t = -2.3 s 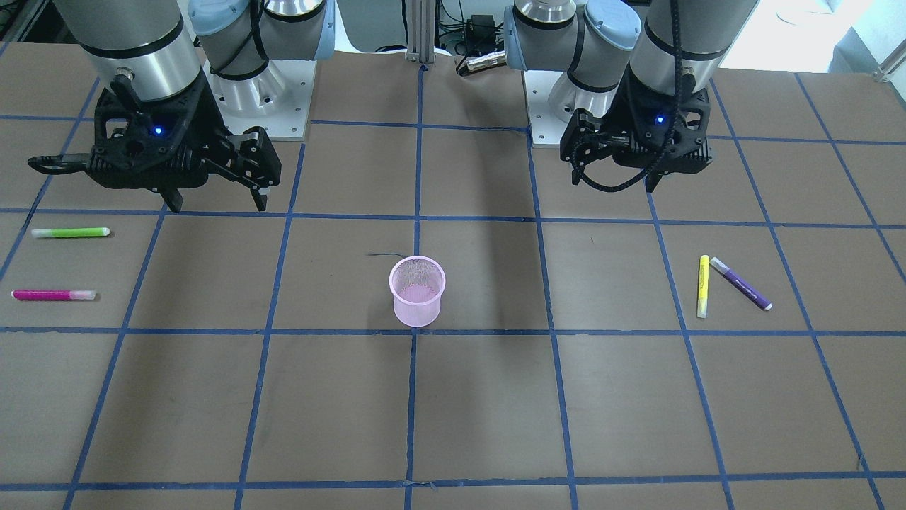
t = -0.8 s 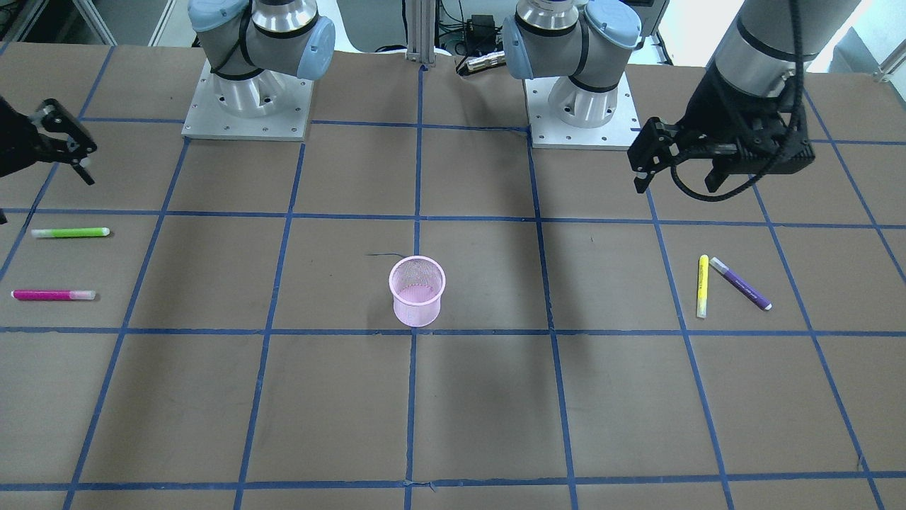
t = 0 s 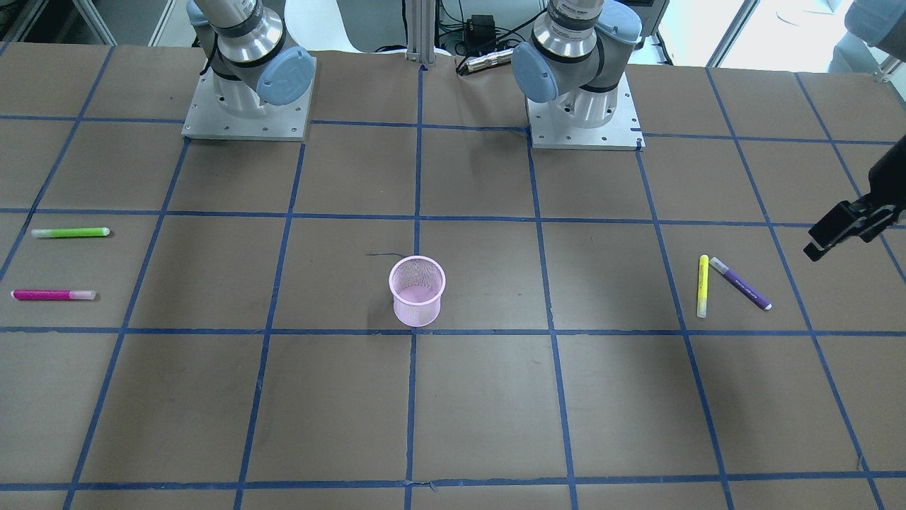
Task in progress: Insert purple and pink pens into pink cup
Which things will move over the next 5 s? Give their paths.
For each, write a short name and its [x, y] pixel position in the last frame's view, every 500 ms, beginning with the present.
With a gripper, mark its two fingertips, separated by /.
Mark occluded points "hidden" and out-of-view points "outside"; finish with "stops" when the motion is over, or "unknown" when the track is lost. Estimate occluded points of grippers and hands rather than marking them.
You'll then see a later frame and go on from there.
pink pen: [54, 295] [54, 295] [54, 295] [54, 295] [54, 295] [54, 295] [54, 294] [64, 289] [84, 281] [200, 259] [279, 260]
purple pen: [740, 283] [740, 283] [740, 283] [741, 283] [741, 283] [744, 284] [790, 287] [808, 287] [812, 286] [799, 293] [794, 296]
robot's left gripper: [857, 240]/[809, 257] [842, 267]/[806, 286] [797, 287]/[769, 307] [777, 294]/[754, 314] [766, 300]/[752, 313] [767, 304]/[762, 308] [821, 311]/[816, 316] [856, 311]/[849, 316] [852, 314]/[845, 319] [839, 322]/[831, 326] [828, 325]/[819, 329]
robot's right gripper: outside outside [21, 252]/[10, 296] [32, 262]/[23, 304] [30, 273]/[18, 315] [33, 280]/[23, 311] [31, 292]/[29, 301] [13, 290]/[9, 299] [56, 272]/[50, 283] [175, 244]/[169, 256] [294, 240]/[289, 250]

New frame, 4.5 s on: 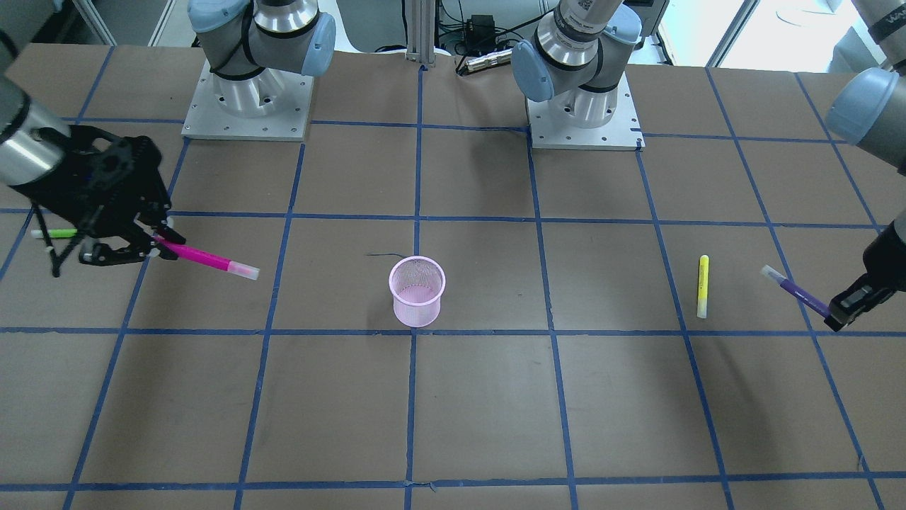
pink pen: [207, 258] [284, 260] [361, 262] [401, 271] [408, 284] stops
purple pen: [798, 293] [793, 297] [788, 300] [783, 311] [778, 329] [720, 343] [611, 335] [498, 311] [472, 297] [446, 283] [429, 277]
robot's left gripper: [838, 322]/[830, 327] [828, 325]/[819, 330] [824, 330]/[816, 334] [822, 334]/[813, 339] [816, 351]/[807, 354] [779, 375]/[769, 379] [642, 364]/[632, 369] [521, 330]/[510, 335] [470, 306]/[461, 311] [459, 293]/[450, 298] [457, 289]/[449, 295]
robot's right gripper: [183, 244]/[177, 255] [300, 240]/[295, 250] [365, 237]/[362, 246] [386, 250]/[384, 259] [389, 256]/[383, 277] [335, 246]/[309, 295] [243, 207]/[184, 252] [239, 179]/[160, 194] [247, 178]/[171, 172] [250, 187]/[176, 181] [250, 187]/[176, 180]

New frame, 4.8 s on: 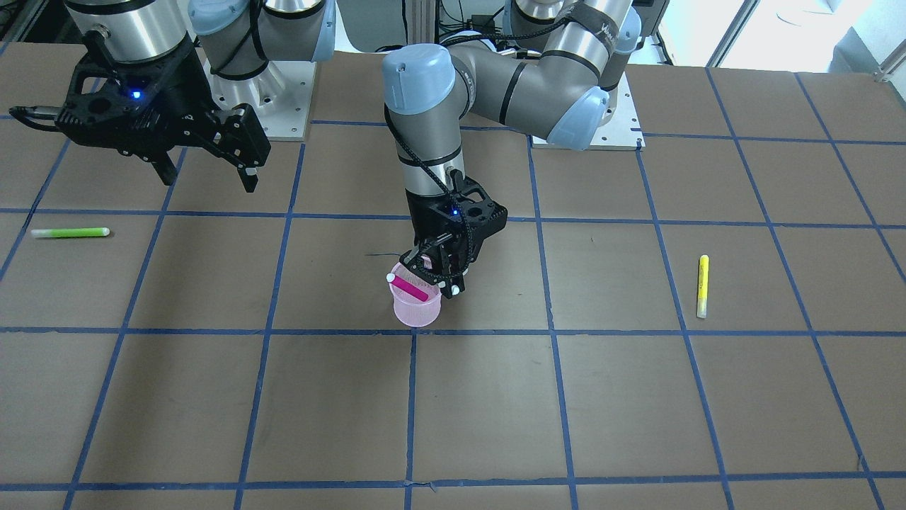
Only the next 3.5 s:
robot's left gripper: [458, 290]/[449, 295] [458, 292]/[450, 297] [458, 295]/[449, 301] [465, 285]/[431, 306] [481, 283]/[426, 302] [545, 288]/[482, 289] [630, 256]/[567, 256] [673, 217]/[607, 213]

